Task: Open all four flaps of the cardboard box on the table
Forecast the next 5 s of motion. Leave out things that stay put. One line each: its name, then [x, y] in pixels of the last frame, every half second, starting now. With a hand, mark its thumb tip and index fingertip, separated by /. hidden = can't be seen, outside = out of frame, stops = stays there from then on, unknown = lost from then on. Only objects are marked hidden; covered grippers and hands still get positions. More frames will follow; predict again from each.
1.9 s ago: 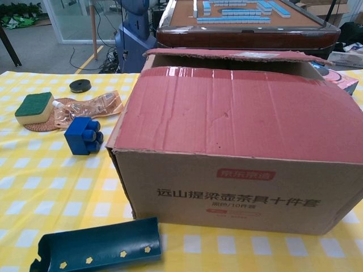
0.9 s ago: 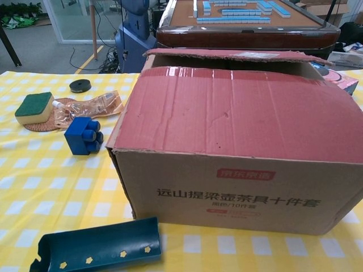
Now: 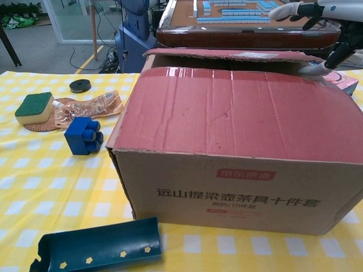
cardboard box with red flaps: [237, 142] [236, 124] [236, 124] [236, 132] [237, 138] [237, 142] [237, 142] [238, 136] [238, 122] [235, 115] [231, 112]
right robot hand: [299, 71]/[269, 16] [288, 16]/[267, 0] outside outside outside [356, 38]/[308, 64] [336, 50]/[297, 78] [355, 31]/[307, 58] [362, 3]/[323, 26] outside outside

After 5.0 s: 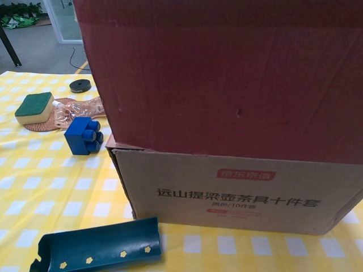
cardboard box with red flaps: [231, 112] [231, 136] [239, 167] [237, 168] [237, 168] [237, 168] [237, 168] [237, 168] [236, 168] [236, 166] [236, 163]
left robot hand: outside outside outside [0, 45]/[37, 35] [117, 54]/[157, 51] [206, 69]/[230, 87] [239, 80]/[250, 102] [249, 92]/[248, 112] [247, 98]/[238, 115] [244, 75]/[232, 95] [226, 30]/[214, 56]

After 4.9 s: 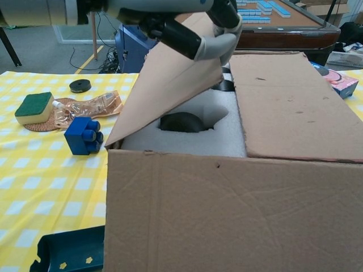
cardboard box with red flaps: [236, 163] [235, 164] [228, 158] [224, 159] [226, 165] [226, 165] [226, 165] [226, 165] [226, 165] [228, 165] [231, 164]
left robot hand: [235, 38]/[222, 64] [188, 0]/[183, 24] outside outside [77, 0]/[80, 11] [43, 2]/[47, 27] [10, 7]/[21, 37] [12, 20]/[21, 50] [15, 28]/[22, 56] [16, 23]/[23, 51] [18, 16]/[24, 45]
right robot hand: outside outside outside outside outside [336, 5]/[315, 35] [265, 29]/[233, 73] [236, 58]/[213, 94] [241, 64]/[224, 100] [267, 28]/[244, 70] [288, 0]/[260, 45]

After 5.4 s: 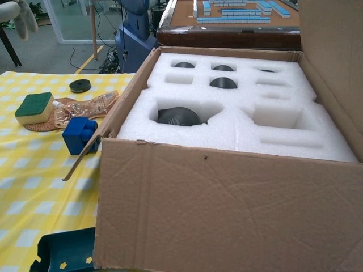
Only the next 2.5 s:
cardboard box with red flaps: [237, 156] [236, 157] [233, 162] [230, 167] stops
left robot hand: [18, 8]/[25, 39] [19, 8]/[26, 38] [26, 10]/[31, 41] [19, 15]/[22, 47] [0, 23]/[1, 55] outside

